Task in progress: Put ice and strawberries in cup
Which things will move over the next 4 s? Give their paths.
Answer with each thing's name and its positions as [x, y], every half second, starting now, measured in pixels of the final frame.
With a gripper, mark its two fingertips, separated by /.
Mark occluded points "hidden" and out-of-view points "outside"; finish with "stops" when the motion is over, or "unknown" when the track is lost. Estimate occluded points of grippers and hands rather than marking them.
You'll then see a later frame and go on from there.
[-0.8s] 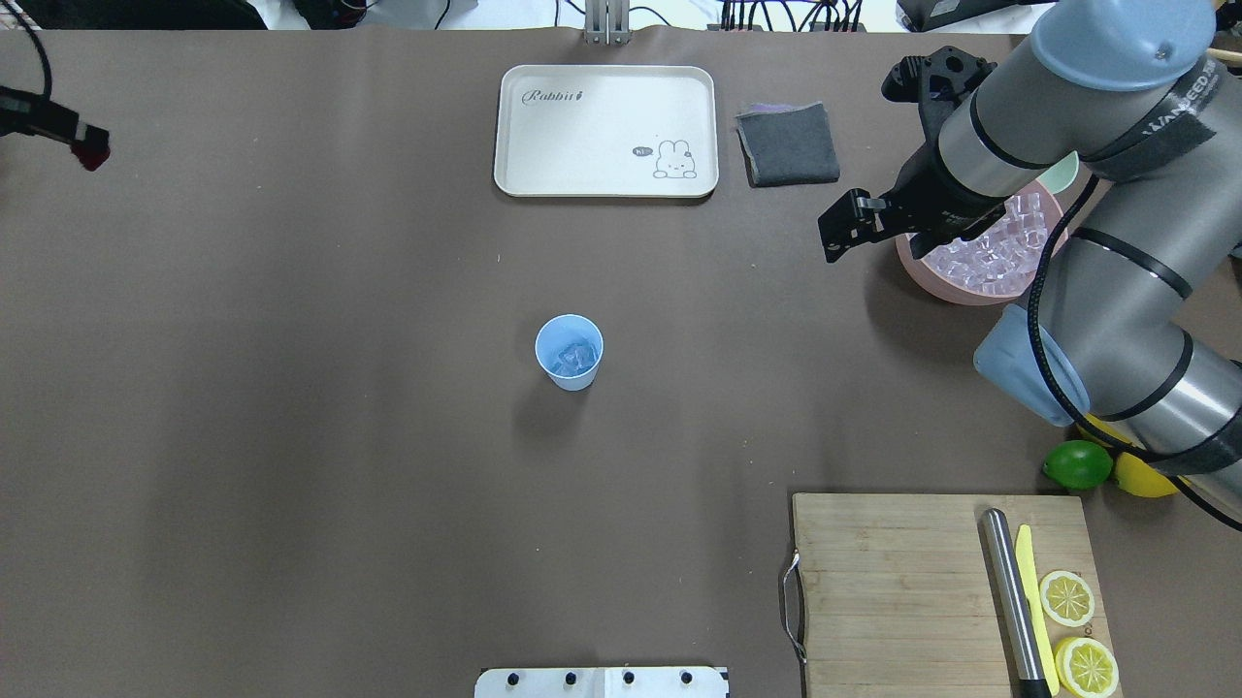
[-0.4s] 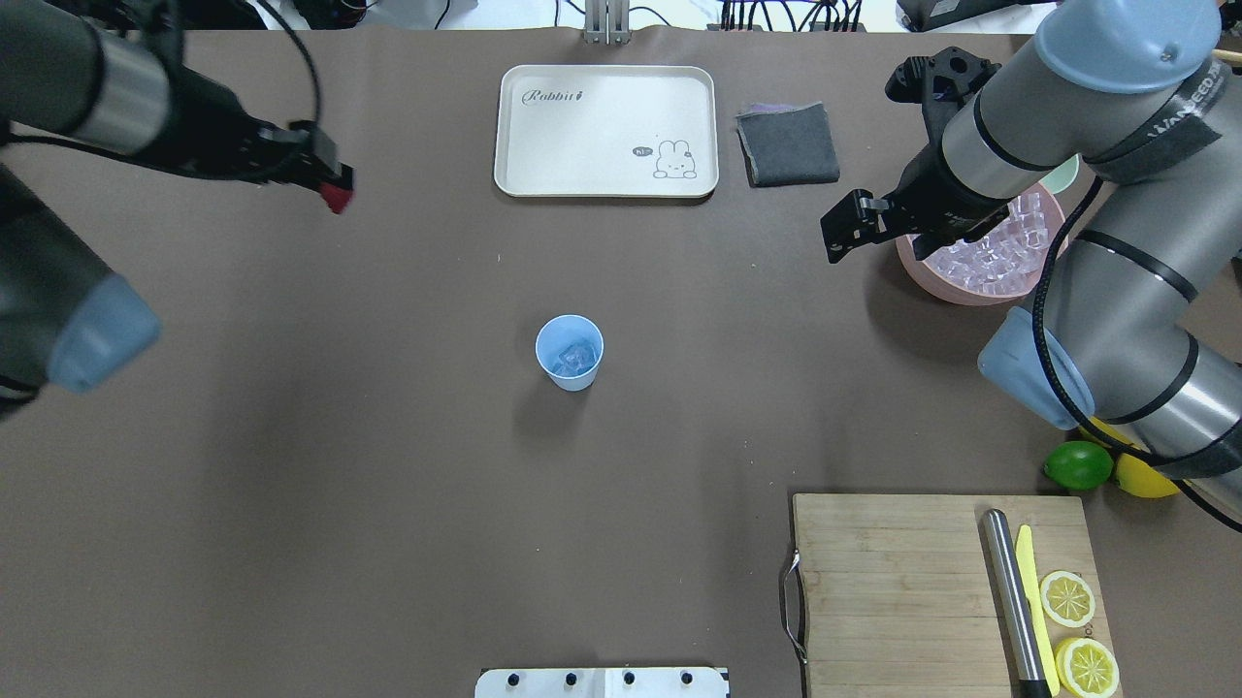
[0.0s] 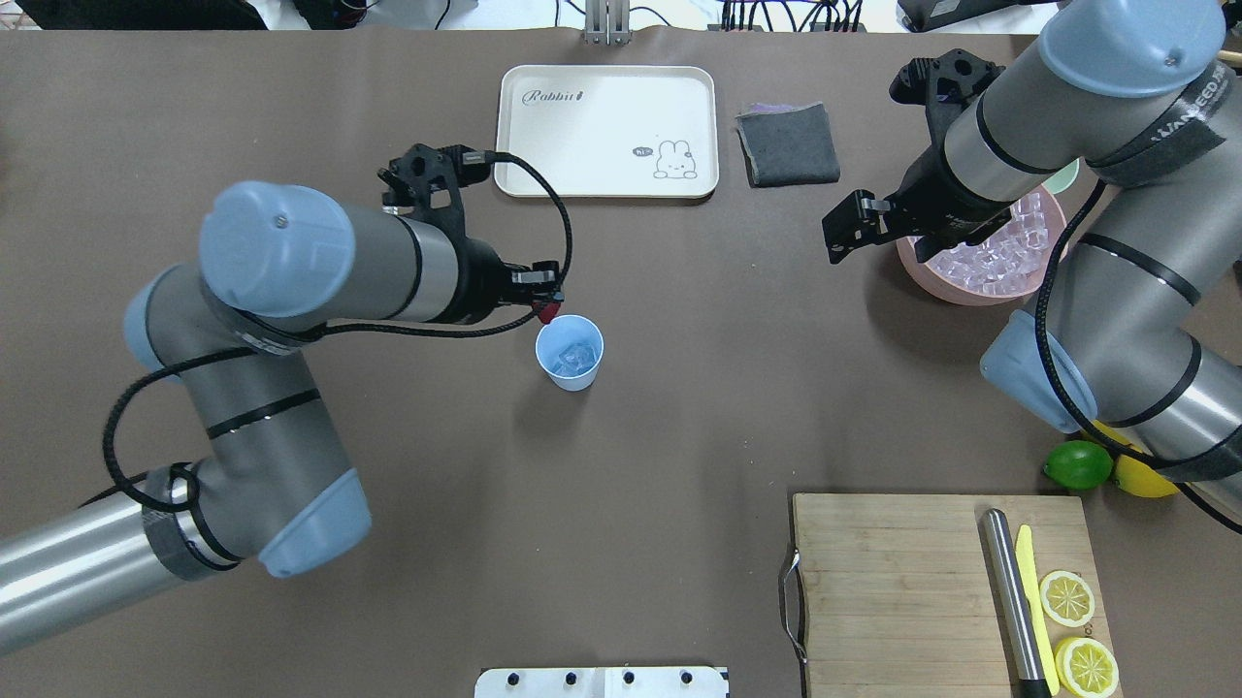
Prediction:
red strawberry: [547, 308] [569, 332] [557, 355] stops
robot's left gripper: [529, 292]/[553, 289] [558, 314]/[581, 312] [532, 324]/[572, 321] [473, 305]/[545, 307] [289, 218]/[363, 232] outside/[12, 185] outside outside outside
robot's right gripper: [833, 256]/[912, 254] [823, 263]/[902, 261] [816, 268]/[895, 266] [832, 255]/[911, 252] [971, 229]/[1049, 216] [1210, 242]/outside outside outside outside

